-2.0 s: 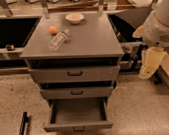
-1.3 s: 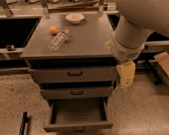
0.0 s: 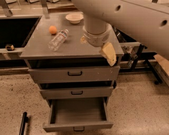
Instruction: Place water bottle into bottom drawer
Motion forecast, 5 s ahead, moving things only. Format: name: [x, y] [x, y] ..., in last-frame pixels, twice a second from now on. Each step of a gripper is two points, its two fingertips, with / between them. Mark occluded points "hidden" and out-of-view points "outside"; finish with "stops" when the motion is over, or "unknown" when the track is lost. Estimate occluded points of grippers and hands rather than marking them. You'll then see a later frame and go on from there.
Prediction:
clear plastic water bottle: [58, 40] [58, 40] [58, 40] [58, 40] [58, 40] [58, 40] [58, 40] [58, 40] [58, 40] [58, 40] [66, 42]
robot gripper with yellow fingers: [81, 42]/[112, 65] [78, 42]/[109, 64] [64, 41]/[98, 54] [51, 37]/[86, 45] [44, 33]/[78, 39] [40, 32]/[73, 36] [39, 34]/[71, 38] [39, 37]/[70, 40] [44, 41]/[69, 42] [48, 42]/[65, 44] [57, 42]/[70, 47]

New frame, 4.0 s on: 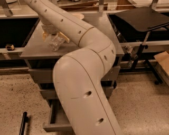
clear plastic water bottle: [58, 40] [58, 40] [66, 42] [77, 44] [90, 53] [100, 65] [104, 77] [103, 78] [101, 84] [97, 95] [95, 102]
robot gripper with yellow fingers: [44, 41]/[69, 42] [48, 42]/[65, 44] [57, 42]/[70, 47] [69, 42]/[79, 50] [81, 50]/[90, 60] [92, 62]/[98, 73] [96, 73]/[101, 85] [94, 74]/[99, 85] [92, 81]/[98, 91] [90, 92]/[94, 102] [90, 96]/[91, 107]

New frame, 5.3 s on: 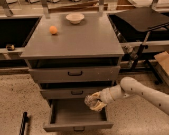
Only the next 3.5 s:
clear plastic water bottle: [93, 103] [92, 104] [92, 107] [92, 108] [91, 110] stops
robot gripper with yellow fingers: [89, 97]/[90, 108] [89, 99]/[89, 109] [88, 103]/[90, 112] [88, 105]/[89, 114] [88, 107]/[89, 115] [88, 107]/[88, 116] [88, 107]/[88, 116] [88, 106]/[88, 118]

